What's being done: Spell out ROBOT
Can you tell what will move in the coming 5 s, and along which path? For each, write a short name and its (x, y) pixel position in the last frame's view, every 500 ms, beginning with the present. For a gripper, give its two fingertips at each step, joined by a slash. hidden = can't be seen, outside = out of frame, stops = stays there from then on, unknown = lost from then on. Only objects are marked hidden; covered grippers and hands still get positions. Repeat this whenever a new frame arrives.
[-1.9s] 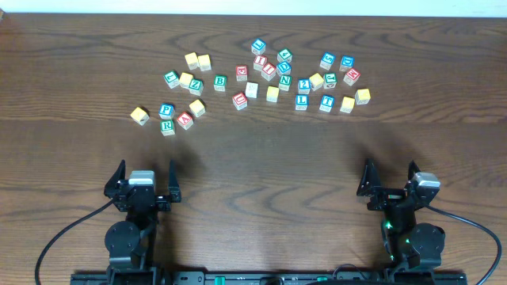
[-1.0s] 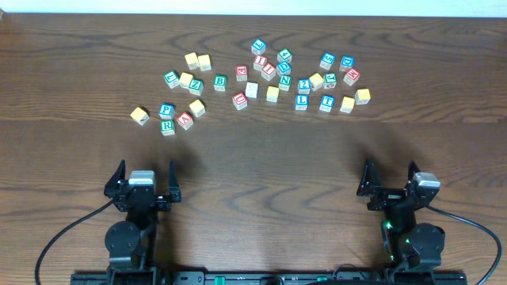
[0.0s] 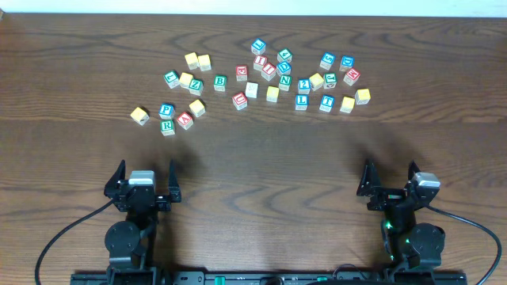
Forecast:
robot's left gripper: (125, 162)/(169, 162) (125, 162)/(169, 162) (125, 162)/(169, 162) (125, 162)/(169, 162) (123, 162)/(167, 162) (110, 151)/(159, 149) (104, 99)/(159, 107) (141, 29)/(186, 51) (157, 17)/(195, 34) (168, 36)/(204, 51) (158, 47)/(196, 52)
robot's right gripper: (369, 159)/(408, 163) (369, 159)/(408, 163) (369, 159)/(408, 163) (369, 159)/(408, 163) (375, 155)/(416, 158) (382, 146)/(428, 148) (376, 100)/(427, 92) (352, 72)/(394, 60) (337, 63)/(373, 53) (312, 68)/(344, 60) (310, 64)/(341, 57)

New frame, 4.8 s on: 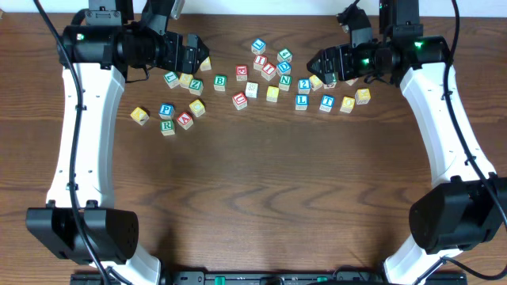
robot's left gripper: (168, 41)/(205, 52) (132, 85)/(162, 77) (144, 112)/(166, 106) (154, 126)/(171, 122) (158, 127)/(174, 123) (160, 128)/(175, 125) (161, 129)/(170, 128) (183, 106)/(193, 105) (235, 116)/(244, 117) (244, 128)/(253, 129) (243, 134)/(252, 135)
robot's right gripper: (309, 66)/(340, 57) (313, 64)/(346, 62) (317, 65)/(348, 64) (317, 67)/(348, 65) (318, 68)/(349, 67) (319, 70)/(351, 69) (318, 70)/(352, 69) (318, 68)/(352, 68) (319, 71)/(352, 70) (319, 72)/(353, 71) (319, 75)/(353, 74)

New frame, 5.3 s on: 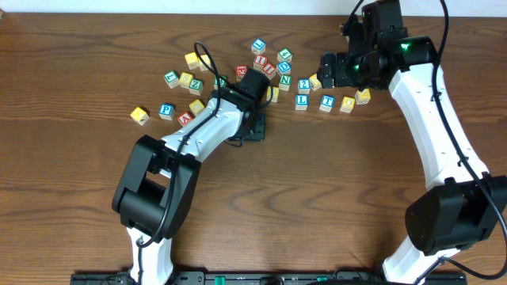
yellow O block: (273, 94) (273, 94) (273, 94) (273, 94) (273, 94) (273, 94) (273, 94) (273, 94) (274, 97) (277, 105) (267, 130)
robot's left gripper: (243, 132)/(254, 132) (243, 131)/(254, 132) (233, 88)/(246, 89) (204, 68)/(219, 68) (191, 70)/(207, 69) (146, 77)/(162, 73) stops
robot's right gripper: (319, 75)/(353, 74) (319, 76)/(353, 75) (317, 75)/(355, 74) (317, 70)/(355, 69) (301, 64)/(329, 66) (268, 72)/(285, 74) (267, 86)/(282, 89) (267, 87)/(281, 90) (270, 91)/(278, 92) (274, 104)/(281, 105) (262, 130)/(270, 129)

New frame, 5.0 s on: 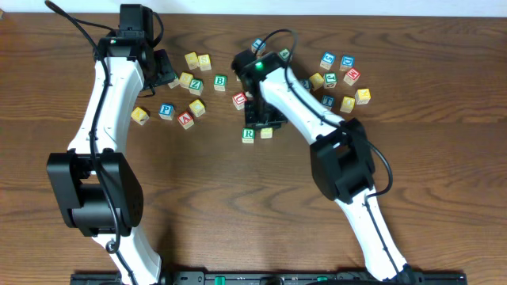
robot's left gripper: (145, 79)/(162, 75) (145, 79)/(162, 75) (148, 76)/(165, 72) (187, 53)/(204, 51) (206, 72)/(225, 73) (211, 82)/(226, 82) (215, 81)/(224, 81) (218, 76)/(228, 76) (266, 111)/(276, 113) (275, 124)/(284, 126) (274, 126)/(284, 128)
robot's right gripper: (262, 130)/(270, 129) (257, 132)/(272, 131) (263, 122)/(283, 121) (294, 83)/(316, 86) (297, 84)/(320, 86) (296, 84)/(321, 86) (297, 82)/(321, 84) (306, 63)/(332, 67) (325, 60)/(352, 66) (327, 62)/(355, 68) (346, 57)/(373, 65)

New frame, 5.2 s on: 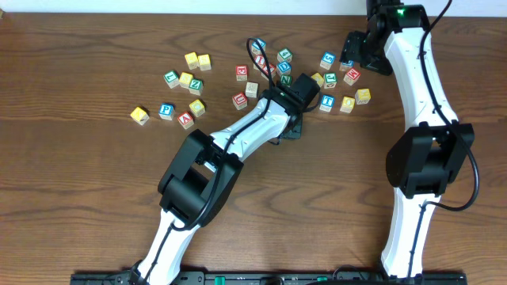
yellow O block: (347, 105) (347, 105) (347, 105) (347, 105) (347, 105) (347, 105) (347, 105) (347, 105) (337, 107) (316, 111) (297, 121)
robot's left gripper: (272, 125)/(286, 128) (271, 119)/(285, 122) (230, 65)/(248, 65) (193, 63)/(210, 61) stops
robot's right gripper: (347, 58)/(374, 67) (345, 59)/(376, 68) (347, 69)/(375, 76) (345, 89)/(372, 95) (341, 99)/(363, 104) (341, 99)/(358, 104) (341, 99)/(356, 104) (343, 101)/(353, 104) (345, 102)/(352, 104) (306, 109)/(313, 110) (290, 122)/(297, 121)

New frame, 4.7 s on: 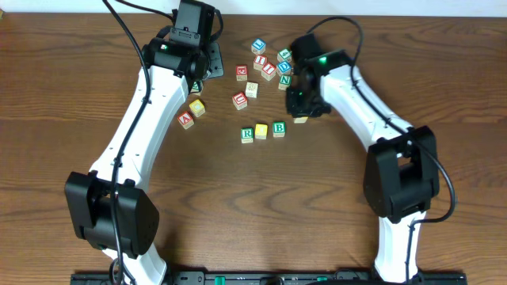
yellow O block: (301, 115) (295, 125) stops
blue T block: hidden hidden hidden (326, 103) (326, 103) (326, 103) (326, 103) (326, 103) (327, 107) (314, 119) (312, 120)
robot's right gripper: (295, 114)/(302, 113) (289, 124)/(297, 123) (286, 126)/(301, 125) (290, 101)/(306, 101) (322, 86)/(337, 90) (321, 93)/(338, 98) (320, 100)/(333, 104) (322, 103)/(332, 105) (324, 107)/(331, 108) (310, 121)/(317, 121) (308, 123)/(315, 122)

